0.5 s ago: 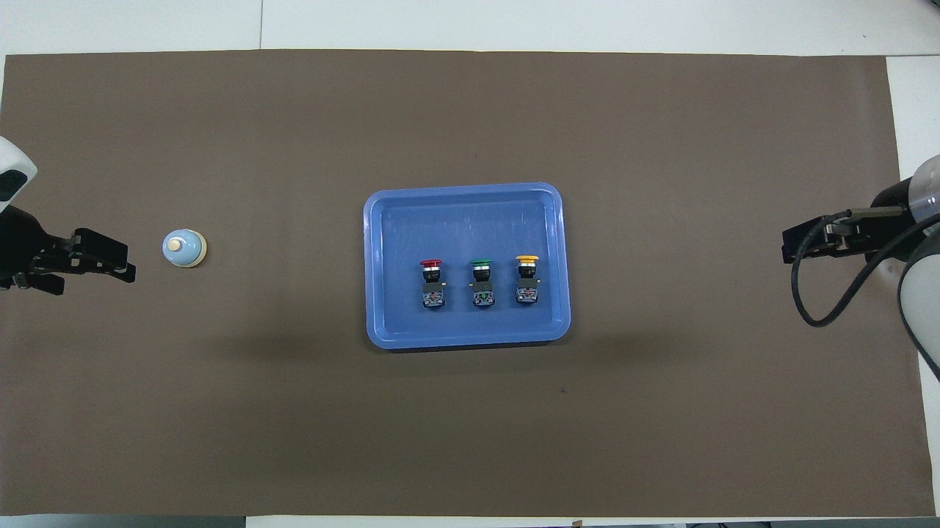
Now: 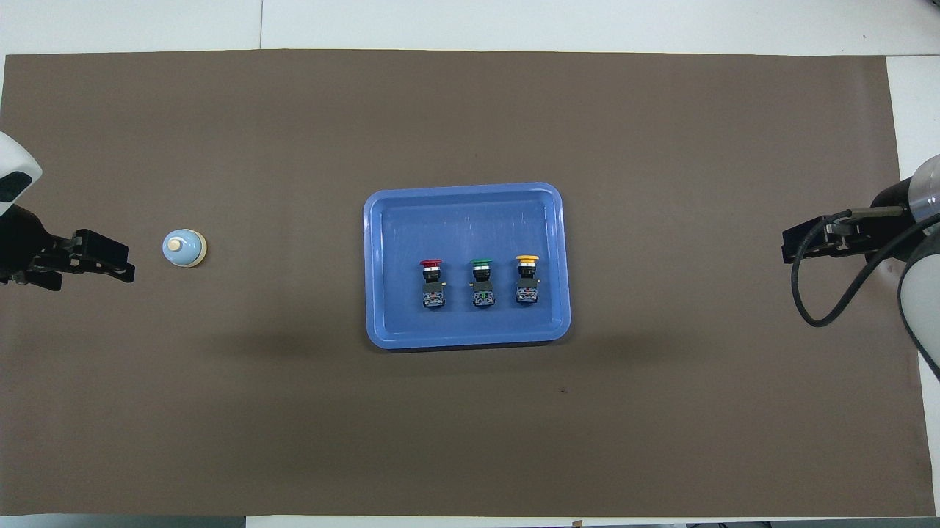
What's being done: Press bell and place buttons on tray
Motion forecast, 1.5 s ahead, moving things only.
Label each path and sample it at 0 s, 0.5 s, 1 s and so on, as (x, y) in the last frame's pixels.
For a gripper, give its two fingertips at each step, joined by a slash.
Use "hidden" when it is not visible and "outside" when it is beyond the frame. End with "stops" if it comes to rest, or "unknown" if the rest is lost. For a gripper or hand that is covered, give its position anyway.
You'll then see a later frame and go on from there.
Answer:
robot's left gripper: (122, 272)/(53, 281) (104, 258)/(33, 268) (103, 252)/(32, 261) (103, 250)/(31, 260)

